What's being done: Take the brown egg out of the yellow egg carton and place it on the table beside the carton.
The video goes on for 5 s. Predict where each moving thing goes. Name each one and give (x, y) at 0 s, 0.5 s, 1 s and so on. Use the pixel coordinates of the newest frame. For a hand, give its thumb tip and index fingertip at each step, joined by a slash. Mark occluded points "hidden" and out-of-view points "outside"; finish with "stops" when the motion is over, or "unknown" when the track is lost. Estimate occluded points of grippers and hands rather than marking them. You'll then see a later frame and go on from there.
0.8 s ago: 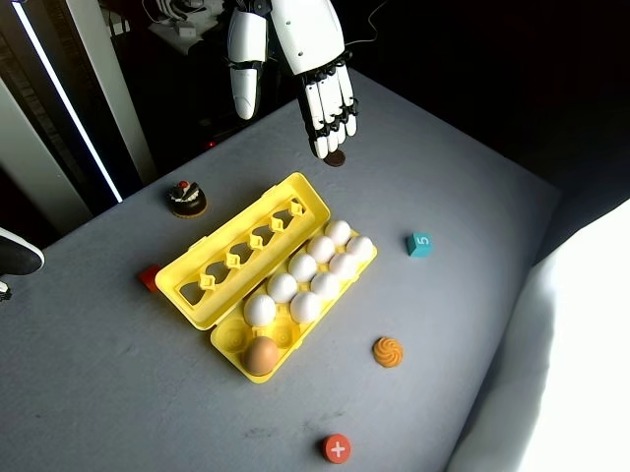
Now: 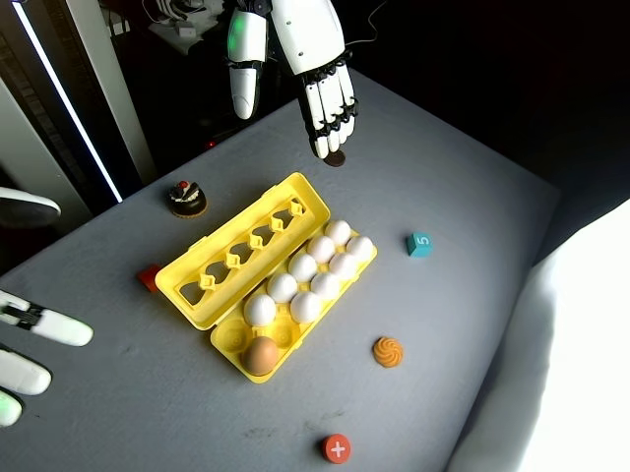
brown egg: (260, 356) (260, 356) (260, 356) (260, 356) (260, 356) (260, 356) (260, 356) (261, 355) (270, 346) (273, 342) (275, 341)
left robot hand: (58, 211)/(91, 336) (97, 230)/(151, 299) (171, 278)/(235, 352) (211, 320)/(282, 370) (238, 336)/(304, 377) (242, 333)/(300, 374) (241, 333)/(288, 373) (244, 345)/(279, 377) (253, 338)/(287, 367) (256, 336)/(291, 363) (257, 332)/(295, 360)

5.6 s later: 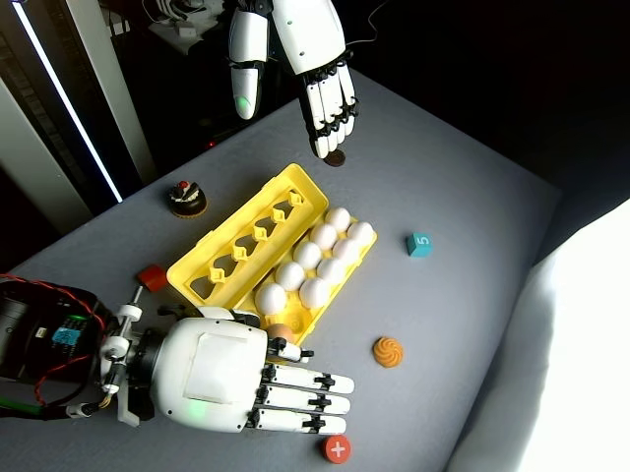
brown egg: (278, 341) (278, 341) (281, 337) (255, 366) (235, 387) (239, 381) (239, 378) stops
left robot hand: (259, 324)/(300, 355) (263, 324)/(300, 357) (266, 322)/(305, 352) (240, 351)/(281, 384) (220, 373)/(262, 409) (225, 368)/(265, 402) (221, 362)/(267, 402) (196, 360)/(250, 411) (129, 344)/(177, 413) (74, 318)/(107, 402) outside

